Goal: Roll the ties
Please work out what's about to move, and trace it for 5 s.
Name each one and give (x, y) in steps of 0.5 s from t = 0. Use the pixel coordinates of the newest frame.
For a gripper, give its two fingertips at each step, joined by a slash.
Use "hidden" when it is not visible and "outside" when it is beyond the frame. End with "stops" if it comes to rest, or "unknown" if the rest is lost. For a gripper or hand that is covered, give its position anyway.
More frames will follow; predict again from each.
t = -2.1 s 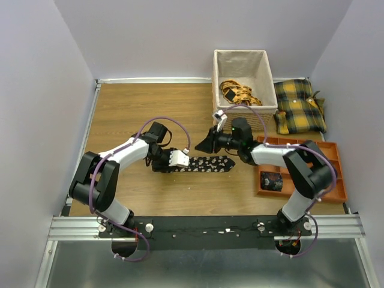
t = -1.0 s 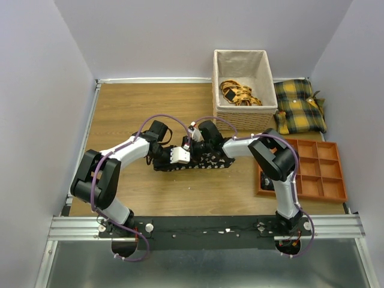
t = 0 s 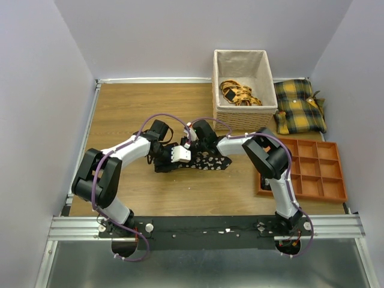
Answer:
robot's left gripper: (169, 159)/(168, 172) (160, 150)/(160, 167) (168, 156)/(169, 173) (162, 139)/(165, 154) (156, 162)/(167, 163) (161, 162)/(171, 160) (167, 161)/(173, 160) (170, 160)/(172, 159) (166, 159)/(167, 159) stops
robot's right gripper: (171, 165)/(171, 165) (172, 165)/(172, 165) (173, 164)/(173, 164) (175, 164)/(175, 164) (175, 164)/(175, 164) (176, 164)/(176, 164) (177, 163)/(177, 164) (178, 162)/(179, 162) (181, 155)/(186, 156) (183, 156)/(188, 154) (174, 156)/(176, 143)

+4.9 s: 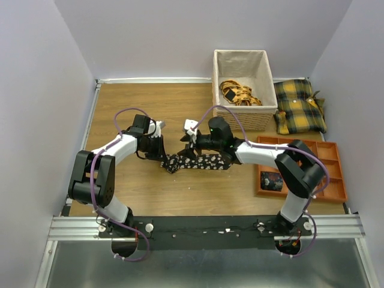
black floral tie: (196, 162) (197, 163) (198, 164) (198, 165) (198, 166) (200, 166) (203, 167) (205, 170) stops
robot's left gripper: (167, 160)/(167, 160) (167, 160)/(168, 160) (168, 161)/(169, 161) (168, 161)/(169, 161) (168, 161)/(169, 161) (164, 159)/(171, 160) (160, 147)/(169, 156) (171, 156)/(166, 175) (172, 147)/(171, 167) (177, 152)/(173, 169) (176, 160)/(175, 165)
robot's right gripper: (177, 154)/(180, 142) (176, 166)/(175, 154) (175, 171)/(175, 157) (173, 174)/(173, 161) (172, 171)/(173, 162) (175, 166)/(176, 163) (176, 166)/(177, 163) (178, 166)/(179, 163) (182, 167)/(184, 164) (180, 163)/(182, 161) (180, 163)/(183, 160)

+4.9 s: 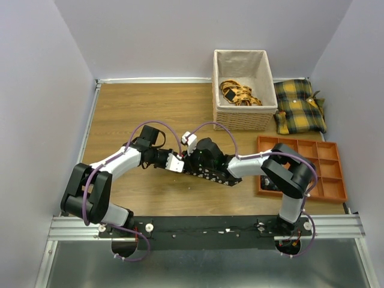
black floral tie: (207, 172) (206, 170) (206, 173) (206, 177) (206, 177) (208, 179) (209, 181) stops
robot's left gripper: (176, 160)/(175, 165) (172, 154)/(169, 173) (177, 150)/(174, 169) (186, 156)/(181, 175) (179, 148)/(176, 169) (162, 142)/(173, 160) (177, 165)/(178, 183) (183, 168)/(184, 186) (185, 168)/(183, 183) (184, 169)/(184, 185) (178, 156)/(174, 175)
robot's right gripper: (180, 163)/(183, 161) (181, 159)/(184, 157) (181, 164)/(183, 162) (180, 169)/(183, 166) (182, 171)/(184, 169) (185, 177)/(187, 174) stops

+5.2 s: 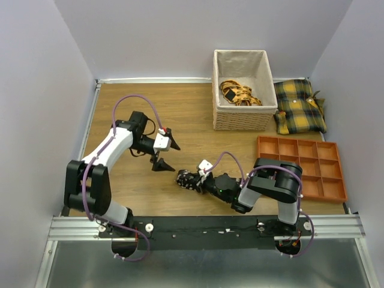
black floral tie: (209, 182) (213, 185) (213, 186) (214, 187) (214, 188) (214, 189) (214, 189) (214, 190) (215, 190) (216, 193) (216, 193)
robot's left gripper: (181, 151)/(176, 170) (182, 167)/(184, 185) (194, 150)/(200, 168) (189, 168)/(196, 186) (193, 177)/(194, 193) (196, 179)/(197, 192) (197, 179)/(198, 193) (197, 180)/(196, 195) (198, 182)/(198, 189) (199, 186)/(198, 194) (201, 188)/(200, 196)
robot's right gripper: (187, 179)/(189, 176) (191, 182)/(193, 179) (191, 184)/(193, 180) (191, 185)/(193, 181) (191, 185)/(193, 182) (191, 186)/(193, 183) (192, 184)/(194, 181) (193, 184)/(195, 181) (194, 184)/(196, 181) (195, 190)/(199, 180) (199, 193)/(203, 181)

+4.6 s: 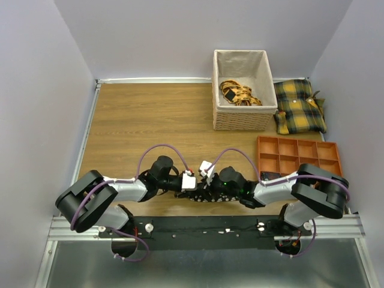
black floral tie: (216, 193) (216, 193) (217, 193) (217, 193) (217, 192) (216, 191) (215, 184) (212, 178) (212, 179) (213, 175) (222, 167)
robot's left gripper: (199, 187)/(199, 195) (201, 188)/(200, 196) (200, 191)/(199, 197) (199, 189)/(199, 195) (197, 189)/(198, 195) (197, 189)/(198, 195) (193, 173)/(195, 179) (196, 166)/(197, 172) (196, 171)/(198, 176) (195, 170)/(197, 175) (196, 167)/(198, 172)
robot's right gripper: (196, 190)/(201, 180) (199, 193)/(203, 181) (206, 194)/(210, 184) (211, 170)/(220, 166) (238, 192)/(249, 195) (239, 187)/(253, 195) (237, 175)/(252, 180) (234, 179)/(249, 184) (233, 176)/(237, 177) (241, 170)/(241, 170) (256, 160)/(256, 160)

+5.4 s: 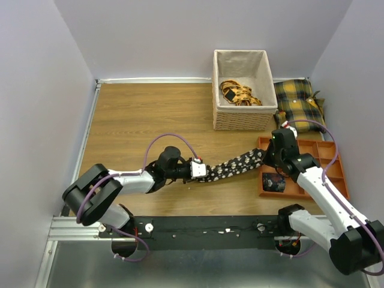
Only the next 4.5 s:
black floral tie: (231, 167) (236, 160) (241, 160) (244, 158) (243, 159) (240, 162) (237, 162) (235, 162) stops
robot's left gripper: (205, 170)/(205, 175) (211, 169)/(211, 175) (211, 167)/(212, 172) (214, 163)/(214, 169) (215, 164)/(216, 170) (206, 162)/(204, 167) (203, 162)/(202, 167) (203, 162)/(201, 167) (200, 161)/(199, 166) (198, 160)/(197, 165)
robot's right gripper: (264, 158)/(264, 158) (264, 149)/(264, 149) (273, 153)/(273, 153) (271, 151)/(271, 151) (265, 142)/(275, 145) (236, 150)/(242, 152) (213, 159)/(219, 162) (205, 161)/(211, 165) (201, 161)/(207, 165) (200, 162)/(200, 162)

